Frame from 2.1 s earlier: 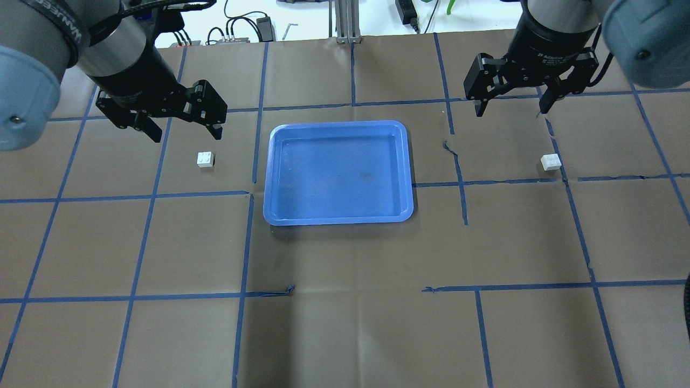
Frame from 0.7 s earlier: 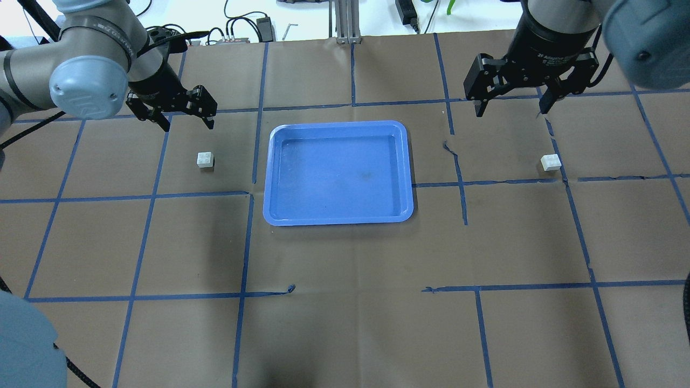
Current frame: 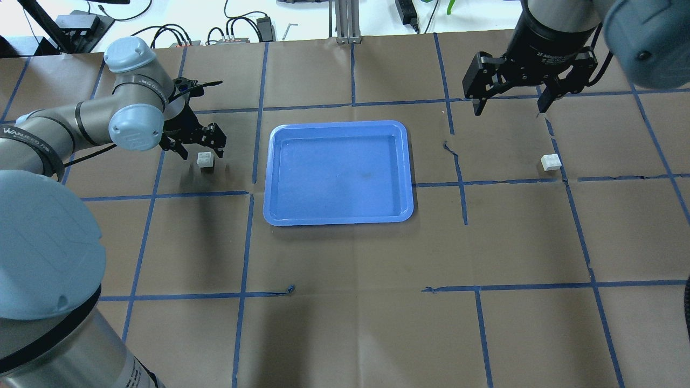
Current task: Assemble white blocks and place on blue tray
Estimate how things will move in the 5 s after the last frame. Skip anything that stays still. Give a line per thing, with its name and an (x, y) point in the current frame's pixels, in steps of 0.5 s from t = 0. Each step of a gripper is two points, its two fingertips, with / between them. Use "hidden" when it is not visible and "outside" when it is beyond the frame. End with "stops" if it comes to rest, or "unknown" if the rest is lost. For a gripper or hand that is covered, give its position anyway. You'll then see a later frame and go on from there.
white block: (205, 160) (204, 158) (217, 156) (272, 155) (314, 166) (334, 179) stops
robot's left gripper: (191, 157)/(223, 155) (199, 162)/(221, 160) (211, 156)/(224, 158) (276, 152)/(287, 159) (318, 159)/(323, 170) (337, 170)/(339, 183) (339, 173)/(341, 190) (334, 153)/(337, 186) (299, 130)/(306, 166) (246, 125)/(271, 159) (187, 132)/(225, 159)
robot's right gripper: (478, 111)/(537, 109) (482, 111)/(542, 109) (492, 115)/(543, 94) (550, 119)/(572, 80) (607, 122)/(598, 82) (608, 133)/(595, 97) (587, 150)/(574, 117) (571, 168)/(556, 137) (563, 178)/(549, 147) (558, 177)/(548, 154) (558, 166)/(553, 154)

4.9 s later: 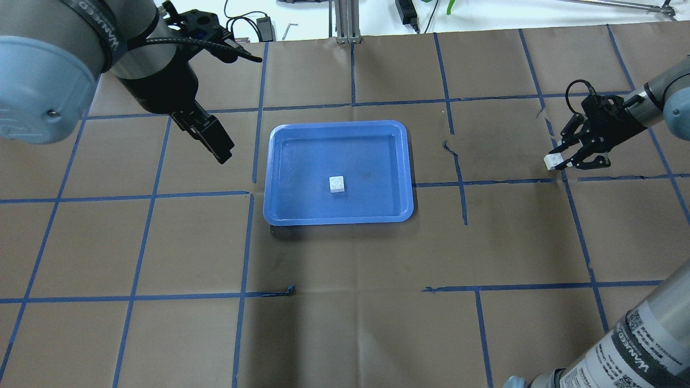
white block: (553, 161) (553, 143) (520, 121) (453, 116) (399, 134) (365, 151) (358, 170) (351, 183) stops
robot's left gripper: (194, 130)/(230, 158) (164, 143)/(214, 159) (159, 151)/(215, 155) (158, 149)/(214, 152) (144, 147)/(201, 152) (131, 144)/(190, 150) (129, 138)/(188, 144) stops
robot's right gripper: (557, 167)/(552, 155) (564, 149)/(559, 136) (524, 128)/(520, 114) (451, 121)/(449, 108) (389, 135)/(389, 121) (361, 166)/(362, 153) (357, 182)/(358, 169) (351, 190)/(352, 177) stops

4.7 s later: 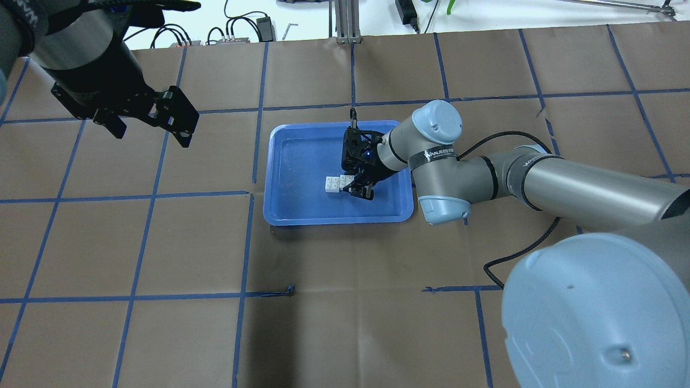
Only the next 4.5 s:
robot's right gripper: (347, 189)/(348, 176) (347, 191)/(348, 178) (347, 191)/(348, 178) (346, 192)/(348, 176) (347, 191)/(349, 170) (370, 172)/(379, 139) (414, 157)/(437, 130) (454, 142)/(495, 127) (484, 129)/(542, 123) (490, 143)/(551, 139)

